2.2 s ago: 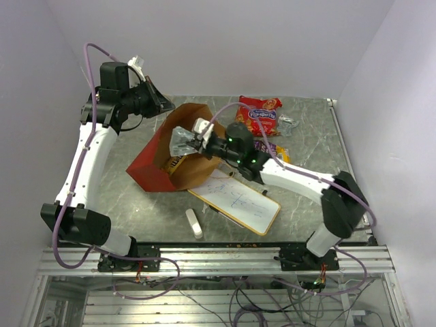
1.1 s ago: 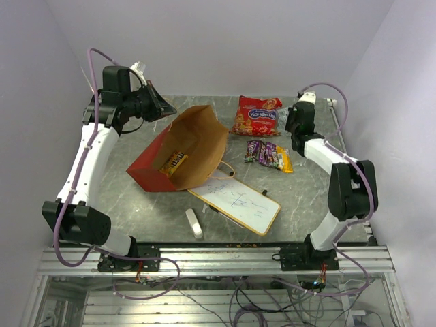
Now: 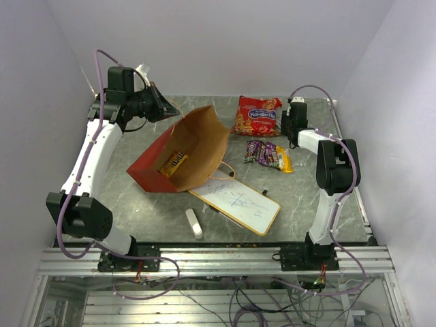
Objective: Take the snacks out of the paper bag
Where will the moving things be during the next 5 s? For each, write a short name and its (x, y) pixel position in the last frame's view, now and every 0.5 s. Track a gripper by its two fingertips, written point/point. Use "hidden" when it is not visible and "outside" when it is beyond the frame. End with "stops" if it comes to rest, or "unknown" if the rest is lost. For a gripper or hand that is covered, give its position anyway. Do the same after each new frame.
red paper bag: (179, 150) (179, 150) (175, 145) (170, 138) (180, 142) (181, 145) (181, 146) (181, 146) (182, 146) stops
yellow M&M's packet: (174, 163) (174, 163) (170, 157) (167, 148) (179, 144) (179, 144) (178, 146) hidden hidden hidden (187, 148)
robot's left gripper: (178, 112)/(178, 112) (179, 113)/(179, 113) (173, 95)/(173, 95) (181, 89)/(181, 89) (191, 127)/(191, 127) (196, 121)/(196, 121) (198, 121)/(198, 121) (201, 123)/(201, 123) (202, 129)/(202, 129) (201, 128)/(201, 128) (198, 126)/(198, 126)
robot's right gripper: (285, 128)/(292, 128) (293, 119)/(303, 120) (226, 129)/(234, 125) (209, 133)/(216, 130) (210, 155)/(216, 147) (195, 163)/(193, 153) (186, 158)/(182, 148) (183, 155)/(179, 145) (177, 148)/(174, 140) (179, 143)/(179, 142) (186, 146)/(186, 146)

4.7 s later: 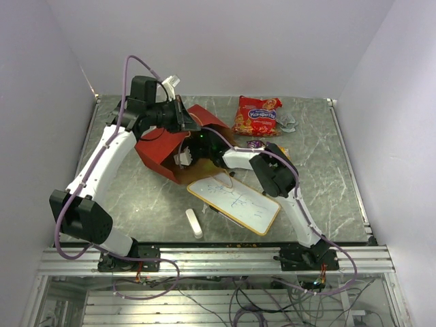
red paper bag: (183, 144) (187, 146) (183, 140) (155, 128) (137, 125) (129, 124) stops
yellow M&M's packet: hidden (187, 148) (202, 136) (235, 114) (270, 124) (288, 138) (286, 145) (280, 151) stops
robot's left gripper: (199, 127)/(199, 127) (196, 125)/(196, 125) (183, 102)/(183, 102) (147, 92)/(147, 92) (106, 98)/(107, 93) (94, 116)/(101, 94) (87, 108)/(98, 86) (108, 94)/(124, 77) (151, 94)/(173, 92) (141, 133)/(165, 136) (123, 131)/(145, 129)
robot's right gripper: (181, 145)/(181, 144) (191, 148)/(191, 147) (203, 139)/(203, 138) (237, 107)/(238, 106) (281, 125)/(282, 125) (289, 133)/(290, 133) (287, 145)/(288, 145) (279, 149)/(281, 149) (271, 147)/(289, 149) (277, 146)/(301, 150) (317, 132)/(342, 136)

